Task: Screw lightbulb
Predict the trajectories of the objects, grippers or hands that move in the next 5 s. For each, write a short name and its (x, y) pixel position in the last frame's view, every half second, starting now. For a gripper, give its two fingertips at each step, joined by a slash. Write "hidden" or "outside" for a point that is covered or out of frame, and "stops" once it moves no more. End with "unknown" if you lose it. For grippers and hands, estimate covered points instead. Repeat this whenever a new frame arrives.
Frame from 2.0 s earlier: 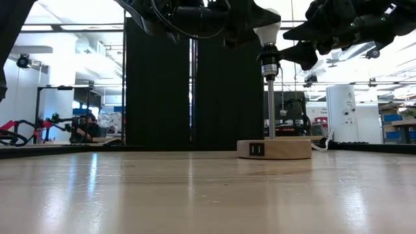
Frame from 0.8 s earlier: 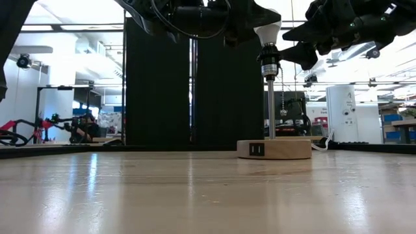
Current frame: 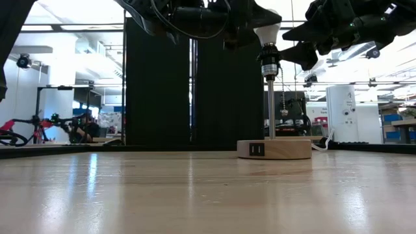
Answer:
robot's left gripper: (269, 27)/(280, 12) (266, 29)/(276, 14) (264, 33)/(273, 20) (244, 37)/(251, 21) (231, 21)/outside (232, 19)/outside (231, 31)/(234, 2) (228, 35)/(235, 11) (227, 40)/(235, 17) (224, 46)/(234, 25) (223, 47)/(233, 27)
robot's right gripper: (282, 38)/(275, 54) (283, 27)/(276, 45) (286, 15)/(278, 34) outside/(274, 10) outside outside outside outside/(249, 3) outside/(250, 8) outside/(254, 14) (269, 2)/(254, 21)

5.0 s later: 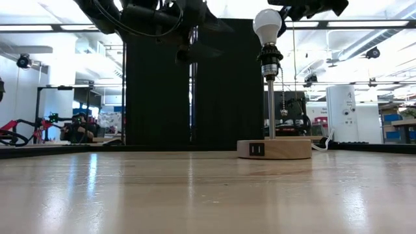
robot's left gripper: (223, 47)/(233, 27) (221, 48)/(233, 29) (229, 45)/(238, 23) (241, 52)/(252, 32) (253, 67)/(265, 51) (269, 67)/(281, 54) (273, 64)/(279, 55) (275, 64)/(280, 58) (274, 65)/(280, 59) (274, 61)/(279, 54) (275, 62)/(279, 55)
robot's right gripper: (269, 2)/(254, 21) (270, 9)/(254, 28) (270, 11)/(254, 28) (270, 17)/(256, 31) (269, 20)/(256, 33) stops

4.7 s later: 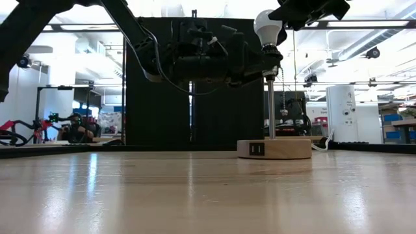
white lightbulb: (267, 27) (267, 27) (268, 26) (267, 25) (266, 23) (265, 21) (264, 18) (264, 14) (264, 15) (266, 15) (269, 12)
lamp with round wooden base: (273, 110) (272, 108) (270, 105) (267, 101) (261, 95) (254, 88) (251, 82) (254, 76) (253, 78) (254, 79) (260, 77)
robot's left gripper: (275, 61)/(279, 53) (276, 65)/(279, 60) (279, 63)/(282, 59) (271, 55)/(275, 51) (267, 52)/(273, 48) (261, 43)/(268, 41) (255, 32)/(262, 30) (255, 37)/(262, 34) (255, 41)/(262, 39) (255, 43)/(263, 40) (264, 40)/(271, 36)
robot's right gripper: (269, 20)/(257, 34) (269, 20)/(257, 34) (268, 21)/(257, 35) (261, 21)/(255, 32) (255, 26)/(255, 35) (251, 25)/(257, 33) (252, 30)/(261, 39) (252, 29)/(261, 38) (253, 28)/(261, 39) (257, 15)/(264, 27) (262, 12)/(266, 22)

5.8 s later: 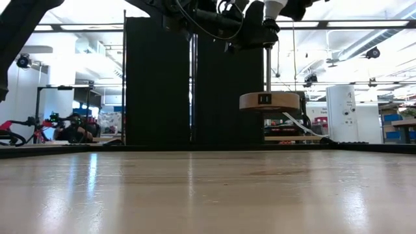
white lightbulb: (274, 5) (277, 3) (278, 3) (278, 3) (280, 7) (281, 10) (282, 10) (283, 8) (279, 18) (274, 26) (271, 30)
lamp with round wooden base: (269, 73) (273, 71) (275, 69) (275, 71) (273, 79) (270, 88) (270, 87) (267, 84) (259, 91) (252, 96) (247, 99)
robot's left gripper: (271, 34)/(276, 29) (275, 29)/(280, 24) (276, 27)/(281, 22) (277, 27)/(281, 22) (277, 38)/(281, 33) (279, 42)/(283, 37) (279, 43)/(283, 37) (279, 40)/(282, 34) (271, 48)/(275, 43) (262, 57)/(268, 54) (259, 60)/(264, 57)
robot's right gripper: outside/(267, 10) outside/(269, 4) outside/(268, 1) outside/(266, 2) (270, 1)/(266, 13) (271, 8)/(266, 21) (271, 8)/(266, 21) (273, 5)/(266, 19) (265, 20)/(264, 32) (256, 32)/(260, 43) (256, 33)/(260, 43)

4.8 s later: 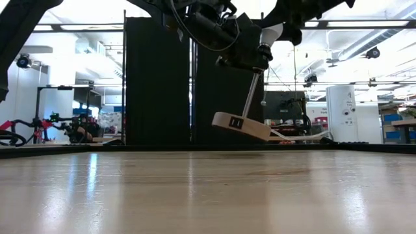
white lightbulb: (272, 29) (271, 31) (271, 33) (270, 35) (269, 37) (269, 38) (269, 41) (269, 43) (267, 44) (266, 47) (264, 48)
lamp with round wooden base: (248, 99) (246, 100) (242, 101) (237, 102) (239, 103) (252, 104) (260, 109) (265, 113) stops
robot's left gripper: (260, 58)/(266, 56) (259, 60)/(264, 58) (257, 59)/(263, 58) (252, 59)/(258, 59) (254, 65)/(260, 65) (265, 61)/(271, 59) (266, 65)/(273, 61) (267, 74)/(276, 71) (265, 80)/(277, 77) stops
robot's right gripper: (256, 33)/(260, 43) (257, 33)/(260, 43) (257, 35)/(262, 45) (256, 36)/(264, 47) (255, 41)/(263, 50) (256, 39)/(263, 48) (258, 39)/(264, 47) (257, 42)/(262, 48) (254, 43)/(257, 49) (254, 48)/(256, 53) (253, 55)/(255, 60)

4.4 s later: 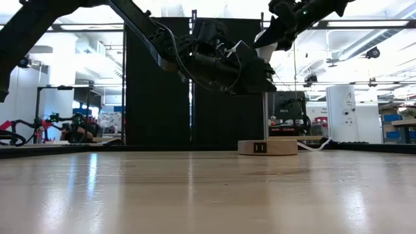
robot's right gripper: (255, 46)/(256, 51) (253, 56)/(255, 61) (253, 54)/(255, 59) (253, 49)/(257, 56) (254, 47)/(257, 54) (255, 39)/(258, 48) (256, 37)/(260, 46) (257, 35)/(260, 44) (257, 22)/(258, 34) (269, 17)/(262, 33) (270, 23)/(257, 40)

